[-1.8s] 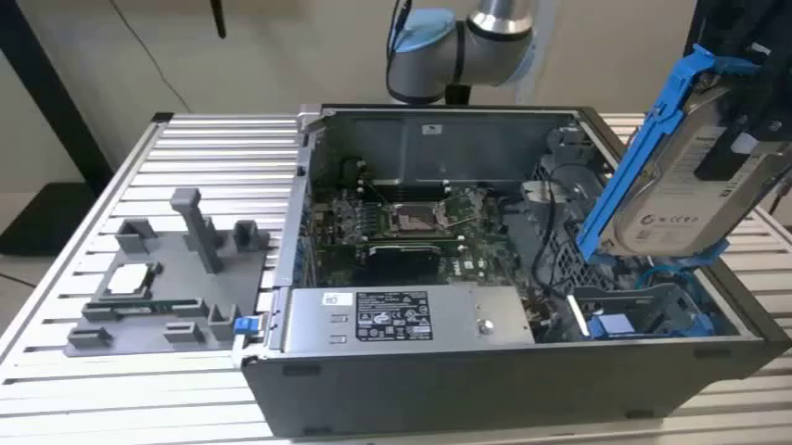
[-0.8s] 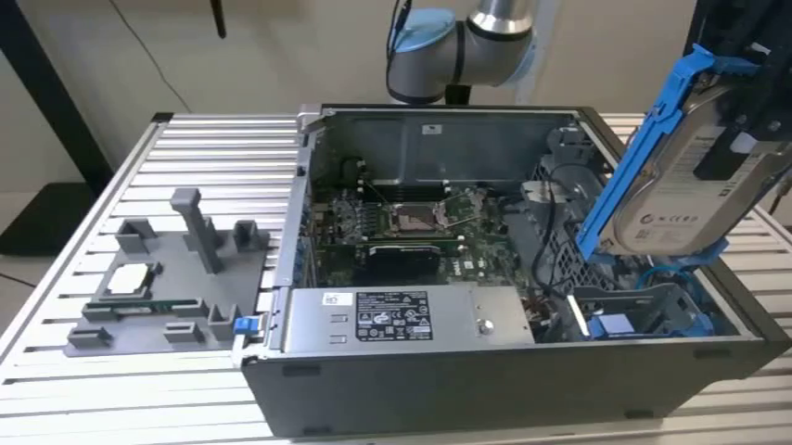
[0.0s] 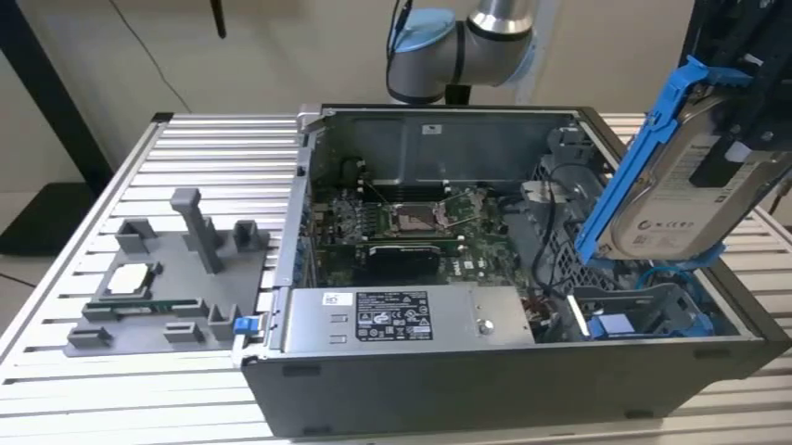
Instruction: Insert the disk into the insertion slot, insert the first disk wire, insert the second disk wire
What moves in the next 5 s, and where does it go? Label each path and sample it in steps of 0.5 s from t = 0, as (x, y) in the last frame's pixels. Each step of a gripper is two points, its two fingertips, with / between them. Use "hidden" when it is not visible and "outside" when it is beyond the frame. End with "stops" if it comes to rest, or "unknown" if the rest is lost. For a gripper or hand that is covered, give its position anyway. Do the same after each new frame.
hard disk in blue caddy: (689, 179) (688, 186) (687, 193) (687, 197) (689, 199) (691, 201) (691, 204) (687, 208) (684, 213) stops
gripper: (694, 169)/(694, 169) (692, 176)/(692, 176) (691, 182)/(691, 182) (690, 187)/(690, 187) (692, 188)/(692, 188) (696, 188)/(696, 188) (695, 192)/(695, 192) (693, 195)/(693, 195) (690, 199)/(690, 199) stops

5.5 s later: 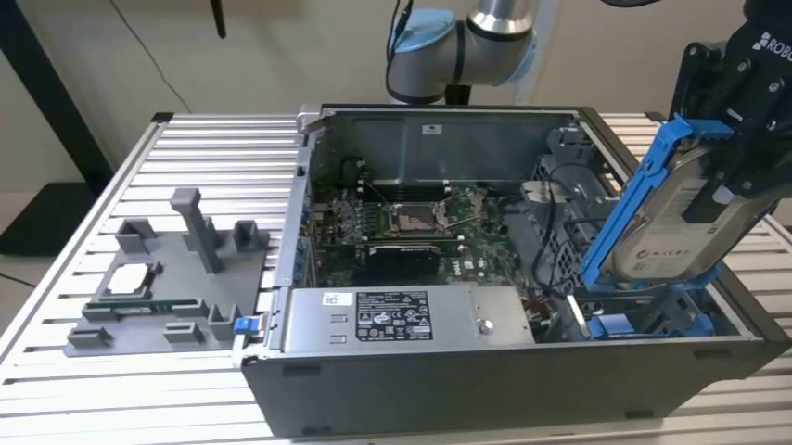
hard disk in blue caddy: (682, 218) (680, 218) (677, 222) (675, 229) (677, 235) (674, 242) (669, 249) (664, 255) (661, 260) (657, 265) (653, 270)
gripper: (686, 204)/(686, 204) (686, 204)/(686, 204) (682, 207)/(682, 207) (681, 213)/(681, 213) (685, 220)/(685, 220) (681, 228)/(681, 228) (676, 235)/(676, 235) (672, 240)/(672, 240) (669, 244)/(669, 244) (664, 251)/(664, 251) (659, 258)/(659, 258)

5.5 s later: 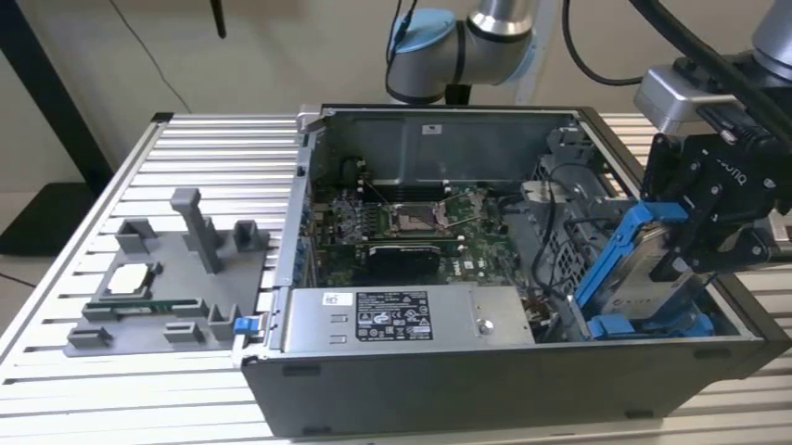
hard disk in blue caddy: (650, 274) (639, 291) (628, 308) (621, 318) stops
gripper: (655, 263)/(655, 263) (639, 218)/(691, 295) (645, 208)/(701, 285) (644, 203)/(699, 280) (637, 198)/(689, 273) (629, 188)/(678, 260) (624, 178)/(668, 251) (621, 173)/(661, 247) (616, 175)/(655, 249) (613, 174)/(649, 248) (611, 170)/(643, 245)

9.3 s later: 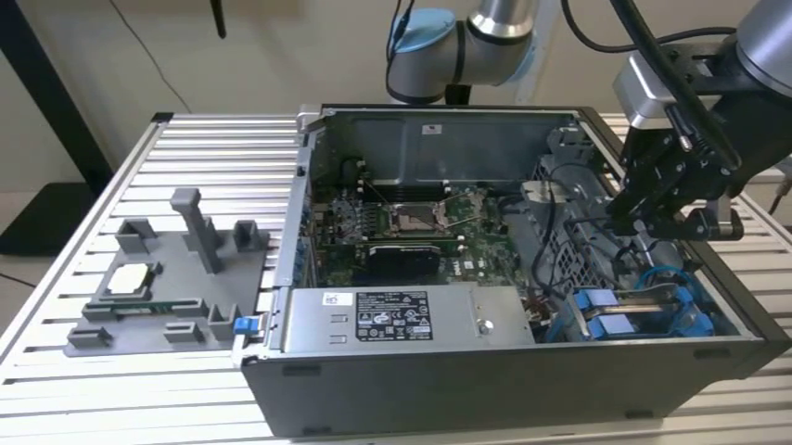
black disk cable: (590, 224) (590, 224) (590, 224) (590, 224) (591, 225) (596, 228) (602, 230) (610, 231) (618, 231) stops
gripper: (613, 176)/(644, 254) (617, 195)/(634, 239) (620, 219)/(620, 219) (619, 218)/(619, 218) (620, 221)/(620, 221) (628, 233)/(628, 233) (640, 242)/(640, 242) (652, 248)/(652, 248) (662, 249)/(662, 249) stops

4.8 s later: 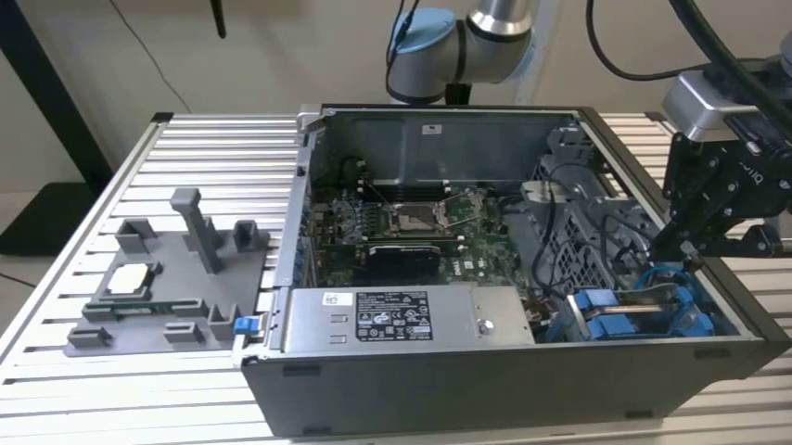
gripper: (666, 250)/(666, 250) (667, 251)/(667, 251) (667, 253)/(667, 253) (668, 259)/(668, 259) (667, 262)/(667, 262) (667, 265)/(667, 265) (665, 270)/(665, 270) (664, 272)/(664, 272) (663, 275)/(663, 275) stops

